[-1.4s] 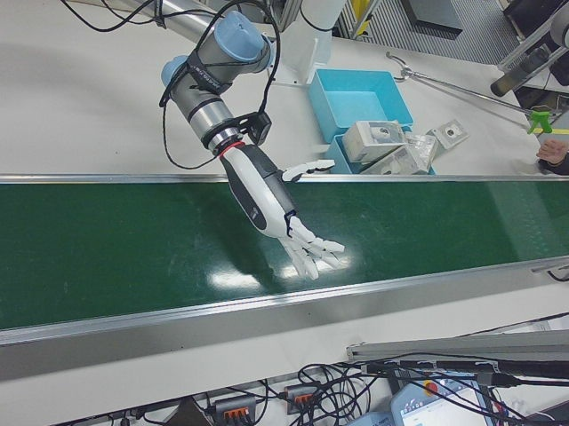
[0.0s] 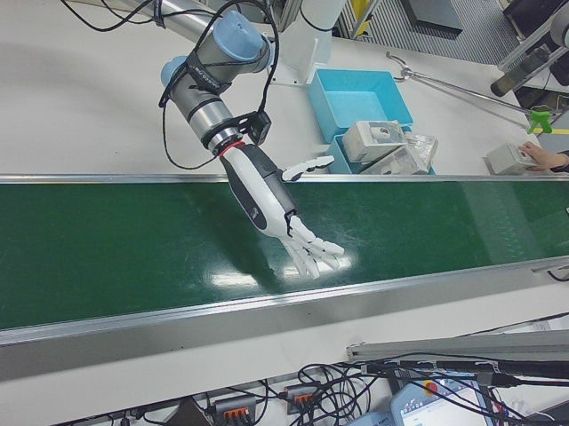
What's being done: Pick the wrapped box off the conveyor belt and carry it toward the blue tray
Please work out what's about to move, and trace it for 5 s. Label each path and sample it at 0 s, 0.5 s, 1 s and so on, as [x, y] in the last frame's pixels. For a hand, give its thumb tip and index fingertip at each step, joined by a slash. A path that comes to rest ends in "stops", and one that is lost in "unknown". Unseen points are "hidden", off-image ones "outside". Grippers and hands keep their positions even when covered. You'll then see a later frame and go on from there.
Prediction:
wrapped white box: [510, 160] [533, 180] [555, 200] [567, 213] [567, 214] [564, 213] [557, 213] [550, 213] [543, 212] [536, 212] [527, 212]
white five-fingered robot hand: [333, 159]/[344, 250] [334, 159]/[347, 248] [336, 159]/[351, 245] [336, 159]/[352, 244] [334, 158]/[349, 245] [330, 162]/[344, 249] [327, 166]/[339, 252] [328, 166]/[339, 251] [328, 166]/[339, 251] [330, 166]/[343, 247] [337, 167]/[354, 239]

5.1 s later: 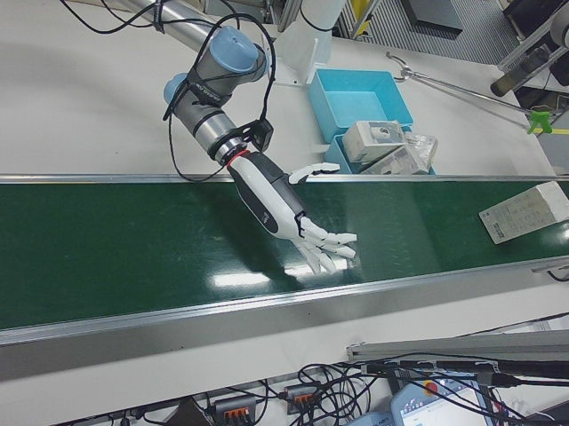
wrapped white box: [525, 212] [515, 212] [506, 213] [496, 213] [486, 214] [475, 214] [463, 215] [451, 216] [438, 216] [424, 217] [410, 218]
blue supply tray: [380, 163] [380, 163] [380, 163] [380, 163] [380, 163] [380, 163] [380, 163] [380, 163] [380, 163] [411, 159] [444, 155]
reacher tool with green handle: [473, 92] [473, 92] [473, 92] [473, 92] [473, 92] [473, 92] [473, 92] [475, 92] [487, 93] hidden hidden
white box with product picture: [373, 141] [373, 141] [373, 141] [373, 141] [373, 141] [373, 141] [373, 141] [373, 141] [373, 141] [413, 138] [455, 134]
flat white carton: [396, 165] [396, 165] [396, 165] [396, 165] [396, 165] [396, 165] [396, 165] [396, 165] [396, 165] [420, 159] [446, 154]
small plastic-wrapped carton: [420, 151] [420, 151] [420, 151] [420, 151] [420, 151] [420, 151] [420, 151] [420, 151] [420, 151] [450, 155] [481, 159]
white five-fingered robot hand: [339, 167]/[357, 237] [333, 169]/[349, 244] [326, 172]/[341, 252] [320, 174]/[333, 259] [316, 178]/[327, 258] [315, 179]/[325, 259] [315, 179]/[325, 259] [315, 178]/[325, 260] [316, 177]/[326, 258] [315, 179]/[325, 259] [315, 181]/[325, 259]
human hand: outside outside outside [532, 164]/[525, 154] [519, 166]/[509, 159] outside outside outside [555, 132]/[545, 133] outside outside

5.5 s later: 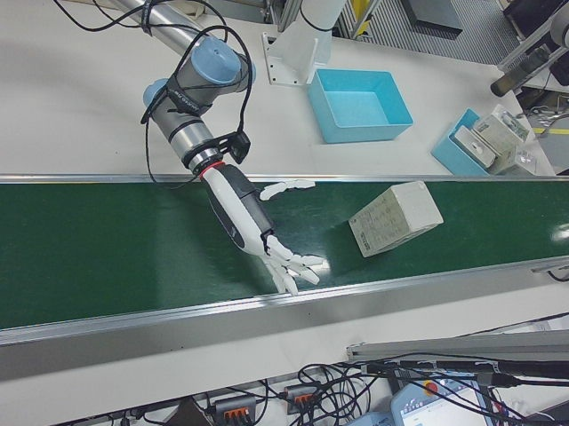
wrapped white box: [396, 218] [381, 219] [366, 219] [349, 220] [334, 219] [329, 215] [323, 211] [379, 170] [420, 132] [430, 123] [419, 136]
empty blue tray: [360, 105] [364, 124] [367, 144] [368, 150] [369, 154] stops
blue supply tray: [479, 151] [479, 151] [479, 151] [479, 151] [480, 150] [486, 143] [491, 137] [518, 140] [511, 143] [504, 146] [506, 148]
reacher tool with green handle: hidden hidden [496, 149] [464, 113] [436, 83] stops
white box with product picture: [500, 130] [500, 130] [500, 130] [500, 130] [500, 129] [502, 121] [505, 112] hidden hidden hidden hidden
flat white carton: [474, 147] [474, 147] [474, 147] [474, 147] [475, 147] [485, 145] [494, 143] hidden hidden hidden hidden
small plastic-wrapped carton: [515, 163] [515, 163] [515, 163] [515, 163] [516, 161] [523, 150] [530, 138] [547, 160] [543, 171] stops
white five-fingered robot hand: [315, 184]/[324, 260] [314, 185]/[323, 262] [314, 186]/[322, 264] [316, 185]/[324, 264] [316, 184]/[326, 261] [308, 185]/[327, 251] [301, 185]/[327, 242] [349, 157]/[384, 198] [387, 126]/[428, 158] [414, 107]/[454, 139] [434, 99]/[470, 136]
human hand: outside outside outside outside [518, 115]/[523, 92] [523, 116]/[523, 98] [528, 117]/[524, 104] outside [545, 135]/[541, 109] [540, 133]/[534, 111] [530, 128]/[519, 114]

